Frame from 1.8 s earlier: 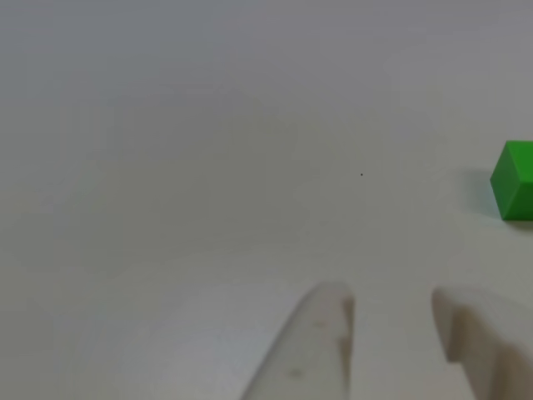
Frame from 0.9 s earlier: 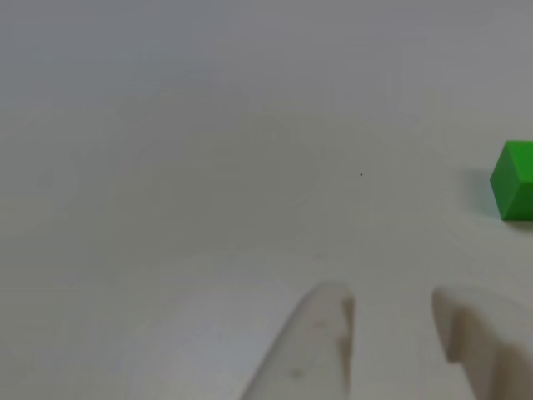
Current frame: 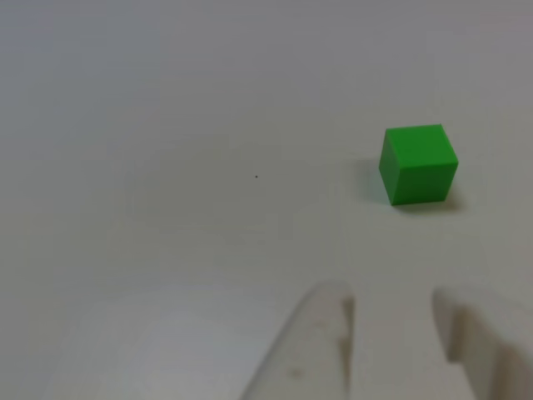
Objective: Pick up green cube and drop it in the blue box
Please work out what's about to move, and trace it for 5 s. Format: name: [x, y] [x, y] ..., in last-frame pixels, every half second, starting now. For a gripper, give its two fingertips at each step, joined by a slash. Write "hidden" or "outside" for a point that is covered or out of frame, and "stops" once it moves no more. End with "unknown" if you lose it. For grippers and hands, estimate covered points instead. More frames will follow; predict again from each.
green cube: [418, 164] [418, 161] [413, 164] [405, 210] [366, 229] [233, 355] [287, 225] [344, 194] [391, 203] [400, 221] [408, 239]
white gripper: [345, 290]/[439, 294] [345, 290]/[439, 294] [345, 290]/[439, 294] [345, 290]/[439, 294] [345, 290]/[439, 294] [345, 290]/[439, 294] [345, 290]/[439, 294] [345, 290]/[439, 294] [345, 290]/[446, 294] [345, 290]/[479, 292] [345, 290]/[513, 291]

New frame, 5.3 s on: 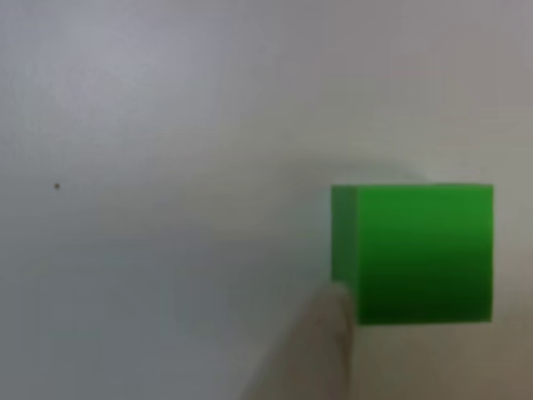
green cube: [413, 250] [441, 245] [470, 240] [478, 284] [481, 326] [465, 325] [454, 325] stops
white gripper: [345, 290]/[531, 290] [345, 290]/[531, 290] [345, 290]/[531, 290] [345, 290]/[531, 289] [345, 290]/[531, 288] [345, 290]/[514, 287] [345, 290]/[501, 287] stops

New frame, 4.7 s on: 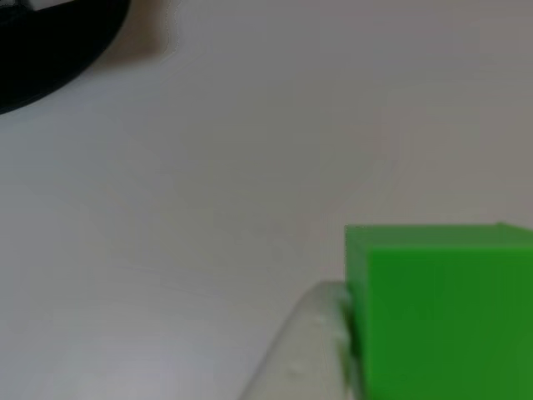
green cube: [454, 325] [454, 325] [454, 325] [454, 325] [454, 325] [454, 325] [459, 340] [468, 366] [461, 389] [425, 398] [398, 350]
white gripper: [345, 290]/[501, 287] [345, 290]/[501, 287] [345, 290]/[501, 287] [345, 290]/[501, 287] [345, 290]/[501, 287] [345, 290]/[501, 287] [345, 290]/[508, 287] [345, 290]/[519, 287] stops

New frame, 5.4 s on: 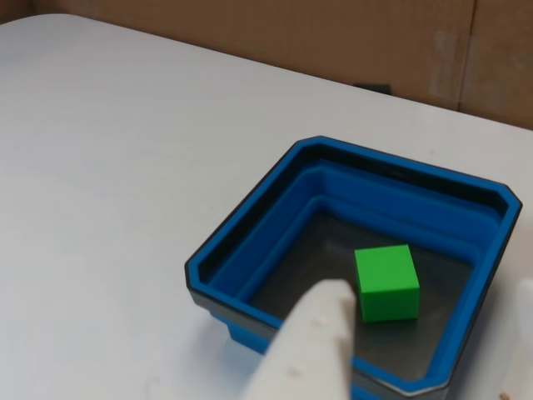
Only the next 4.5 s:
green cube: [387, 283] [386, 243] [386, 203] [390, 273] [395, 335] hidden hidden hidden hidden hidden
white gripper: [345, 290]/[522, 287] [345, 290]/[495, 288] [345, 290]/[468, 290] [345, 290]/[443, 292] stops

